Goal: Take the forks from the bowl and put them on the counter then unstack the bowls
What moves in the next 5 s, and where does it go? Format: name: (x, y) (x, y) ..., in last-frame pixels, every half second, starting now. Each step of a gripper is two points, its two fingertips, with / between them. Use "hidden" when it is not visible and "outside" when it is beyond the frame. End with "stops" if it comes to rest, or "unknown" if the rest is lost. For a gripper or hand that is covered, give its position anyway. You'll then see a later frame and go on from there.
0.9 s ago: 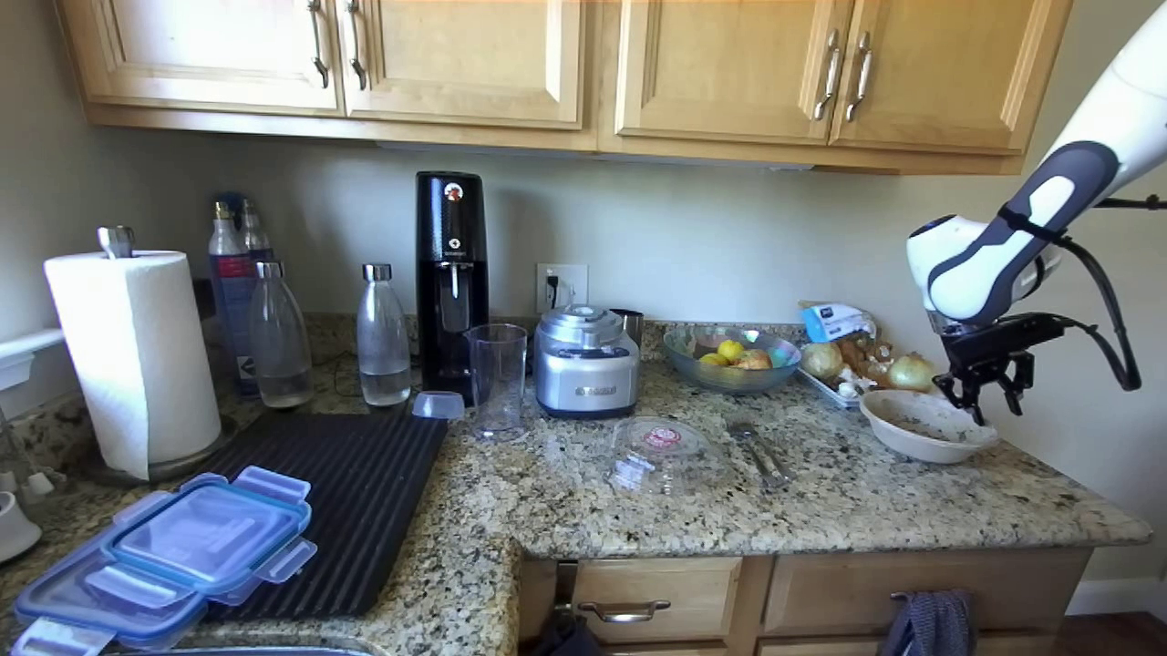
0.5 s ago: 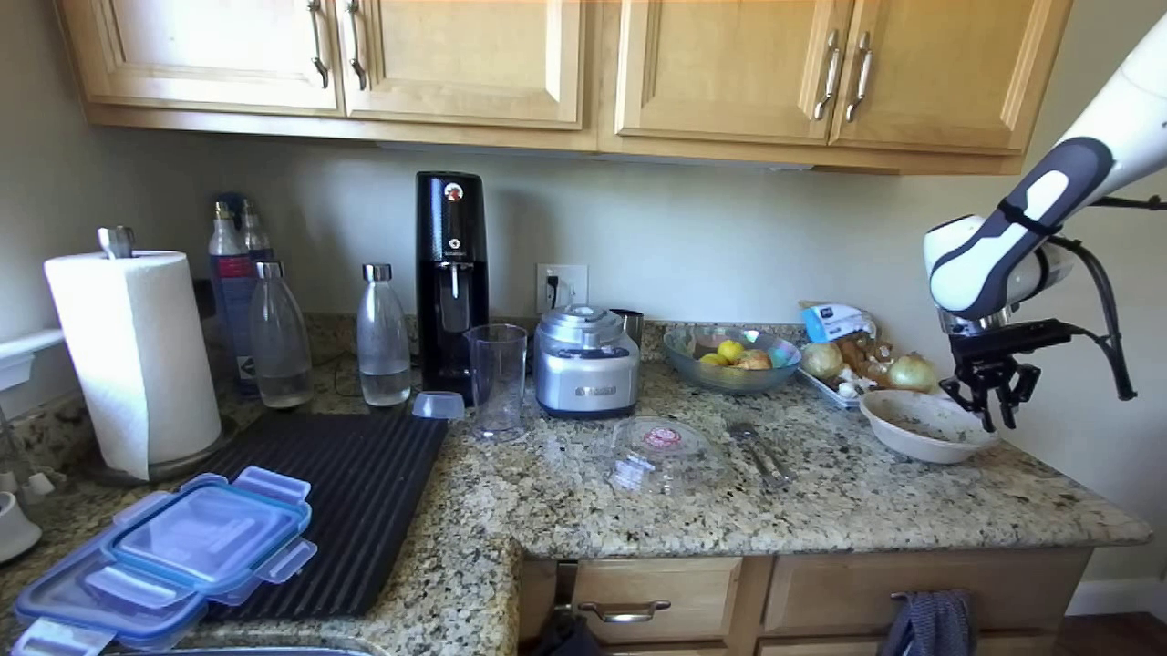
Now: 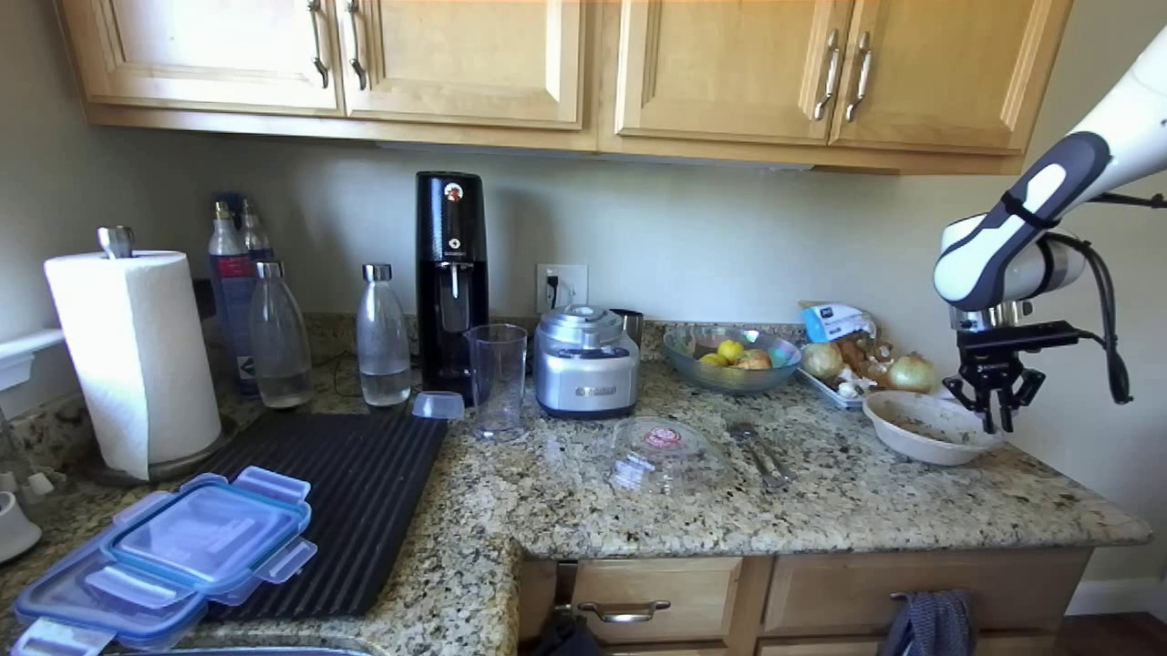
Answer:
white bowl with food residue: (932, 423) (932, 423) (932, 423) (930, 423) (928, 422) (928, 421) (924, 417) (930, 414) (927, 407) (922, 397) (914, 379)
gripper: (1007, 430)/(992, 431) (1025, 427)/(979, 427) (1018, 429)/(971, 426) (1000, 431)/(984, 430) (1000, 431)/(986, 430) (995, 430)/(989, 430) (991, 422)/(986, 422) (993, 409)/(988, 410) (985, 403)/(981, 404) (988, 374)/(984, 374) (984, 353)/(980, 353)

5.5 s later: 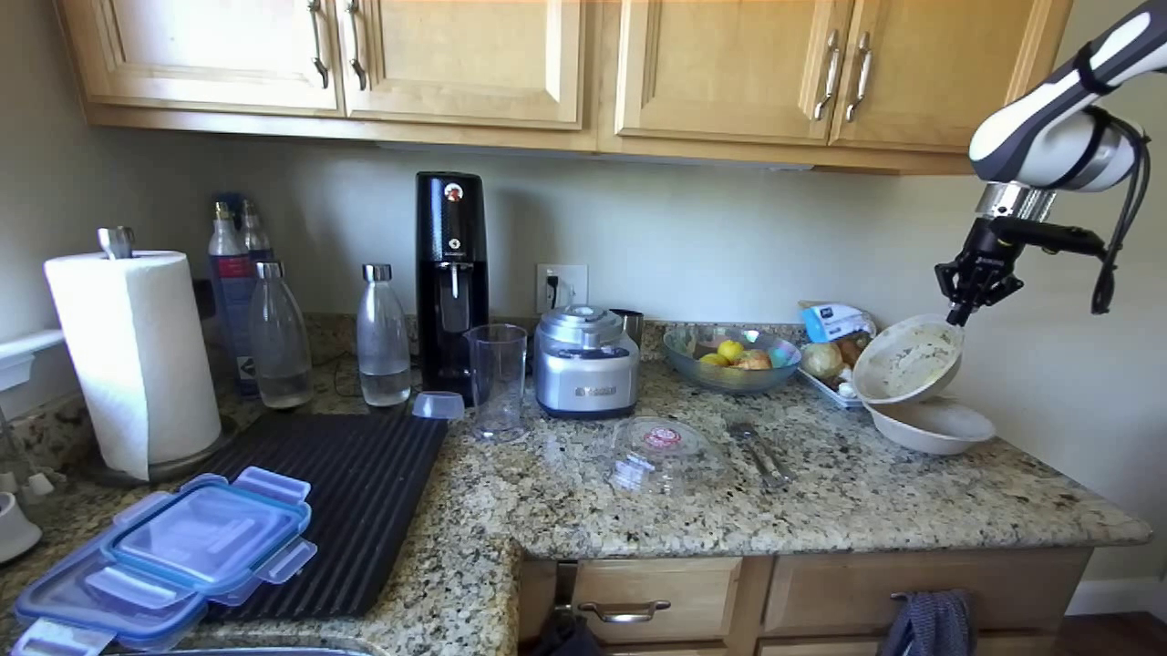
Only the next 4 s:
white bowl with food residue: (906, 361) (887, 368) (868, 376) (851, 410) (832, 427) (825, 419) (828, 421) stops
gripper: (958, 325)/(954, 324) (939, 296)/(936, 295) (915, 318)/(912, 317) (899, 372)/(895, 370) (880, 395)/(877, 394) (878, 391)/(875, 389) (891, 395)/(872, 386) (910, 392)/(873, 378) (927, 404)/(876, 393)

